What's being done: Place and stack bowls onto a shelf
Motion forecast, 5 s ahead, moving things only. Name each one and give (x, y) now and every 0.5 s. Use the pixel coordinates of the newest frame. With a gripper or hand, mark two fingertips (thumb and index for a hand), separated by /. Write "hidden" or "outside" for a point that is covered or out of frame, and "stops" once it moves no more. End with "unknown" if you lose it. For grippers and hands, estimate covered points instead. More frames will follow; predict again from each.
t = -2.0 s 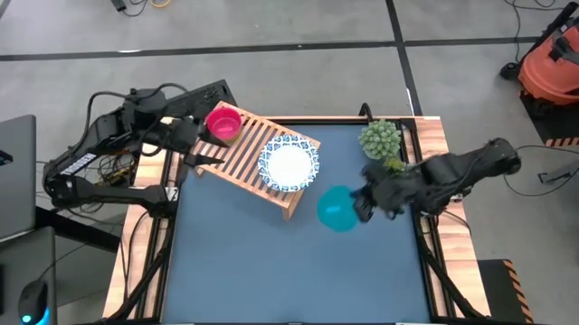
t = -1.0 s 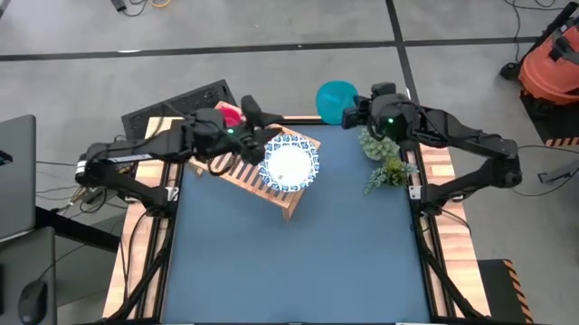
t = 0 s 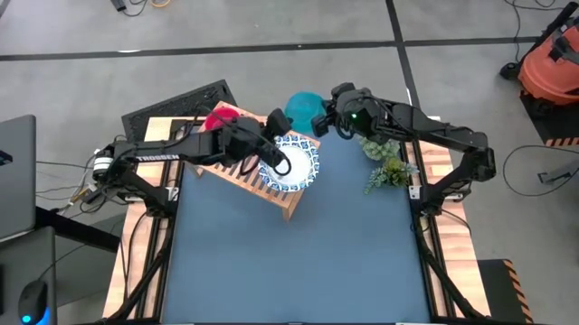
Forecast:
teal translucent bowl: (305, 112) (302, 114) (299, 113) (268, 111) (237, 110) (224, 111) (222, 114) (222, 117) (223, 120) stops
robot's left gripper: (291, 118)/(285, 123) (285, 118)/(284, 119) (284, 118)/(284, 118) (273, 110)/(273, 110) (233, 121)/(233, 121) (220, 133)/(220, 133) (222, 130)/(222, 130) (222, 131)/(222, 131) (222, 129)/(223, 135) (226, 120)/(228, 128) (225, 123)/(222, 134)
robot's right gripper: (322, 104)/(322, 104) (320, 107)/(320, 107) (315, 112)/(319, 109) (322, 112)/(332, 102) (342, 118)/(352, 109) (342, 127)/(352, 118) (344, 130)/(354, 120) (345, 131)/(355, 122) (345, 131)/(355, 122) (346, 134)/(354, 122) (370, 132)/(377, 120)

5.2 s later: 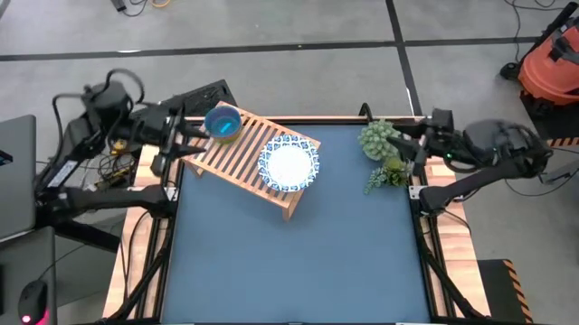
robot's left gripper: (210, 134)/(208, 145) (205, 154)/(203, 162) (212, 166)/(211, 172) (221, 182)/(218, 189) (226, 189)/(224, 196) (228, 193)/(226, 200) stops
robot's right gripper: (387, 137)/(392, 126) (390, 152)/(392, 144) (383, 164)/(385, 157) (373, 176)/(374, 169) (366, 187)/(368, 177) (365, 199)/(365, 187) stops

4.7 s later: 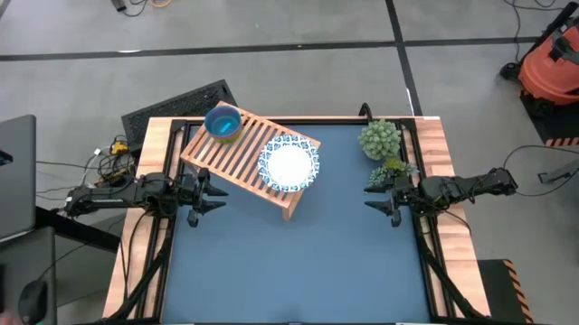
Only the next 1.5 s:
human hand: (20, 323)/(7, 314) (35, 317)/(22, 304) (51, 311)/(37, 294) (60, 307)/(46, 288)

